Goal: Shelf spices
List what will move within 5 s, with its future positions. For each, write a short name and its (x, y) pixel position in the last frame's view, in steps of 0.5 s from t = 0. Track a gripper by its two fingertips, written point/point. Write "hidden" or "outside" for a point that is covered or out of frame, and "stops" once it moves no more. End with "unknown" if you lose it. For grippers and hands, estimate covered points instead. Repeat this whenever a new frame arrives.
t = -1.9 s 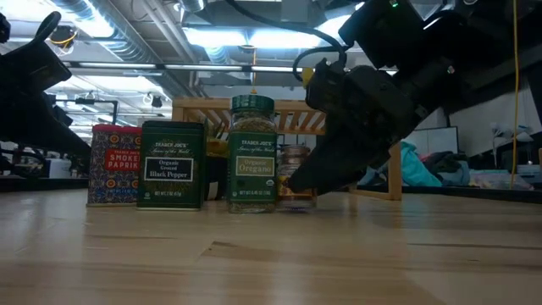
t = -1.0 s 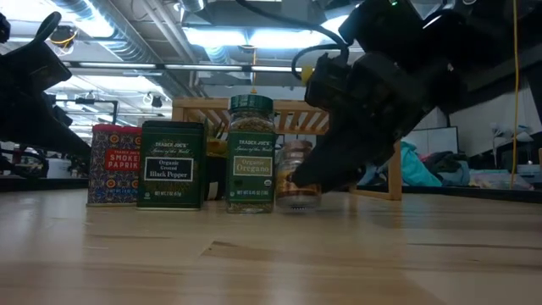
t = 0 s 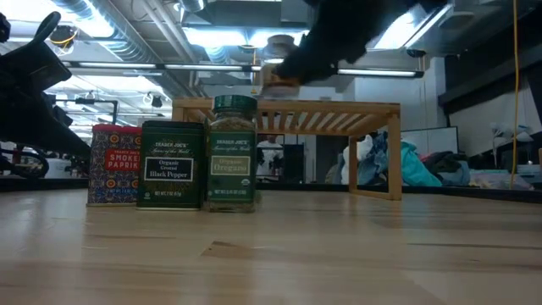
small glass spice jar: (280, 68) (273, 59) (264, 49) (242, 45) (234, 65) (231, 76) (229, 83) (229, 87) stops
robot's right gripper: (277, 77)/(273, 88) (277, 70)/(276, 75) (262, 57)/(265, 60) (237, 40)/(240, 46) (226, 71)/(229, 76) (226, 77)/(229, 83) (227, 80)/(231, 85) (227, 81)/(233, 87) (224, 73)/(232, 80) (228, 42)/(234, 54) outside/(237, 9)

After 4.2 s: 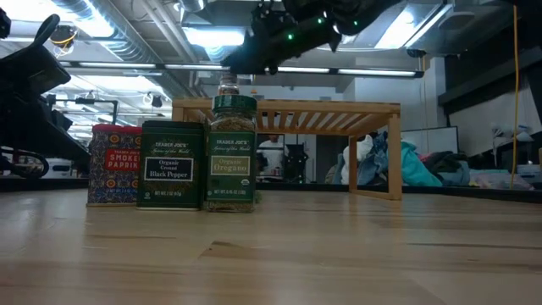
red and blue paprika tin: (116, 165) (116, 165) (116, 165) (116, 165) (116, 165) (117, 165) (122, 166) (122, 166) (122, 166) (134, 166) (143, 166)
robot's left gripper: (89, 157)/(89, 157) (89, 157)/(89, 157) (87, 159)/(87, 159) (74, 165)/(74, 165) (62, 149)/(61, 149) (100, 130)/(91, 118) (103, 151)/(88, 134) (99, 178)/(88, 169) (106, 191)/(88, 187) (121, 197)/(107, 201) (137, 178)/(124, 179)
robot's right gripper: (223, 64)/(230, 71) (229, 13)/(233, 30) outside/(255, 8) outside (344, 54)/(348, 55) (368, 99)/(371, 90) (369, 99)/(372, 89) (366, 97)/(370, 87) (362, 96)/(368, 86) (357, 94)/(364, 84) (362, 121)/(368, 107)

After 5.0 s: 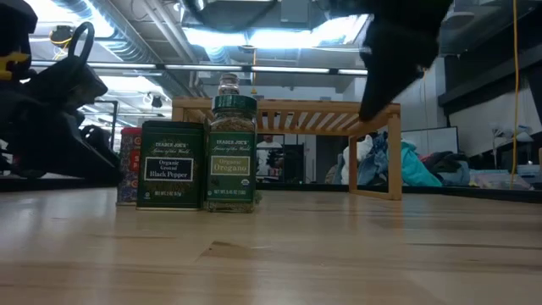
red and blue paprika tin: (143, 166) (147, 166) (152, 166) (157, 152) (164, 117) (173, 81) (194, 41) (214, 2) (218, 27) (222, 53) (224, 71)
robot's left gripper: (137, 178)/(124, 179) (146, 168)/(137, 169) (161, 164)/(149, 163) (163, 165)/(155, 164) (164, 143)/(154, 138) (174, 79)/(168, 73) (190, 6)/(192, 6) outside (206, 11)/(207, 11) (217, 53)/(217, 52) (223, 88)/(223, 86)
robot's right gripper: (362, 121)/(368, 107) (360, 148)/(368, 132) (359, 148)/(367, 132) (357, 147)/(365, 131) (364, 148)/(371, 131) (363, 148)/(371, 131) stops

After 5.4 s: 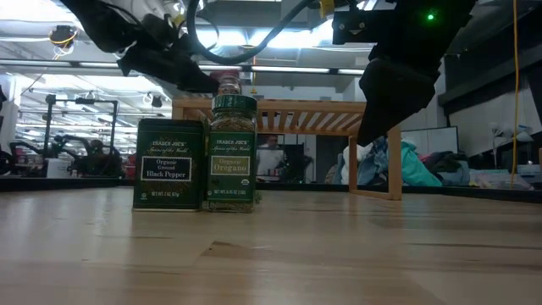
red and blue paprika tin: (225, 86) (226, 86) (226, 87) (226, 88) (227, 88) (229, 89) (231, 89) (233, 90) (234, 90) stops
robot's left gripper: (222, 90)/(221, 87) (224, 91)/(224, 89) (225, 89)/(226, 86) (222, 95)/(224, 93) (227, 92)/(229, 90) (227, 91)/(229, 89) (233, 86)/(235, 84) (234, 86)/(235, 84) (233, 88)/(237, 88) stops
robot's right gripper: (360, 145)/(368, 128) (359, 145)/(367, 128) (359, 145)/(367, 128) (358, 145)/(368, 128) (358, 145)/(368, 128) (358, 145)/(368, 128) (358, 145)/(368, 128) (360, 146)/(369, 130) (360, 146)/(369, 130) (373, 160)/(379, 149) (307, 125)/(327, 138)

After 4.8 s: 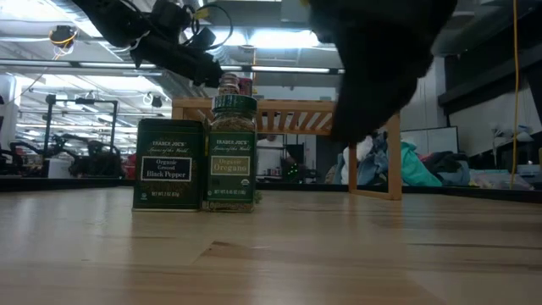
robot's left gripper: (236, 87)/(239, 87) (236, 87)/(239, 87) (236, 87)/(239, 87) (237, 86)/(239, 86) (238, 84)/(239, 84) (239, 81)/(239, 79) (237, 72)/(235, 69) (205, 34)/(199, 25) (160, 34)/outside (143, 68)/(104, 17) (139, 71)/(92, 15)
robot's right gripper: (334, 143)/(349, 148) (282, 105)/(310, 112) (254, 76)/(288, 93) (254, 76)/(288, 93) (254, 76)/(287, 93) (254, 75)/(287, 93) (254, 75)/(287, 93) (253, 81)/(285, 105) (266, 91)/(295, 118) (262, 95)/(291, 123) (253, 86)/(281, 121)

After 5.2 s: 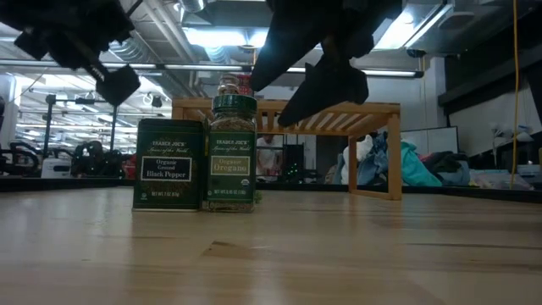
green-lidded oregano jar: (232, 153) (232, 153) (232, 153) (232, 153) (226, 153) (226, 153) (223, 153) (238, 101) (253, 74) (264, 72) (271, 73)
robot's left gripper: (133, 87)/(83, 31) (132, 143)/(85, 113) (122, 144)/(65, 113) (123, 146)/(70, 115) (123, 147)/(73, 114) (124, 149)/(74, 117) (124, 148)/(75, 117) (124, 149)/(75, 117) (125, 148)/(75, 118) stops
robot's right gripper: (253, 88)/(281, 124) (266, 111)/(290, 128) (250, 128)/(274, 148) (253, 137)/(272, 154) (225, 152)/(242, 167) (220, 145)/(236, 157) (223, 146)/(234, 155) (231, 97)/(242, 107) (255, 54)/(264, 57) (266, 53)/(271, 60) (271, 67)/(275, 74)

